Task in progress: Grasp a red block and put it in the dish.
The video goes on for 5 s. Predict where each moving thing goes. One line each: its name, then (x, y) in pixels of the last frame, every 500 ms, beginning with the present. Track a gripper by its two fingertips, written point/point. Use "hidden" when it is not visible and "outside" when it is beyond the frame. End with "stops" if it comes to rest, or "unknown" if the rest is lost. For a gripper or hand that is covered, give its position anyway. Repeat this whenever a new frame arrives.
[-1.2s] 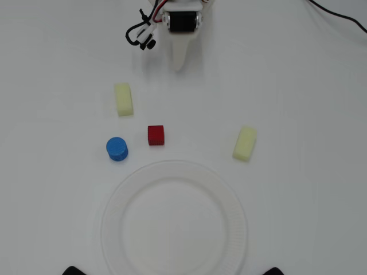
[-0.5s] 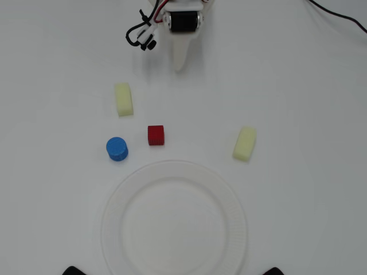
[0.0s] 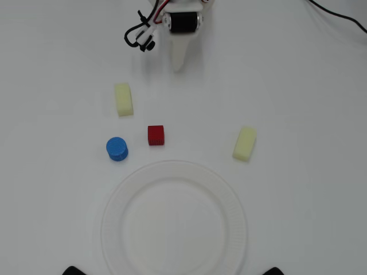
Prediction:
red block: (156, 135) (156, 135) (156, 135) (157, 133) (160, 127) (162, 124) (161, 124) (157, 122) (153, 130) (157, 170) (168, 189)
white robot gripper: (177, 71)/(175, 68) (176, 92)/(173, 88) (158, 147)/(158, 114) (148, 150)/(151, 120) (148, 137)/(151, 120) (155, 133)/(155, 118) (163, 135)/(161, 117) (159, 131)/(158, 117) (157, 137)/(155, 125) (161, 178)/(158, 163) (166, 191)/(161, 172)

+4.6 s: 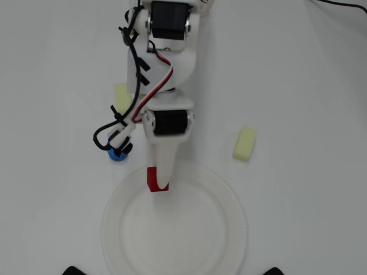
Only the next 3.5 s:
red block: (158, 179) (171, 191) (184, 203) (195, 213) stops
white robot gripper: (162, 188)/(159, 172) (166, 191)/(162, 172) (170, 195)/(165, 171) (174, 185)/(168, 160) (178, 122)/(170, 105) (179, 78)/(173, 68) (189, 87)/(183, 68) (183, 71)/(182, 68)

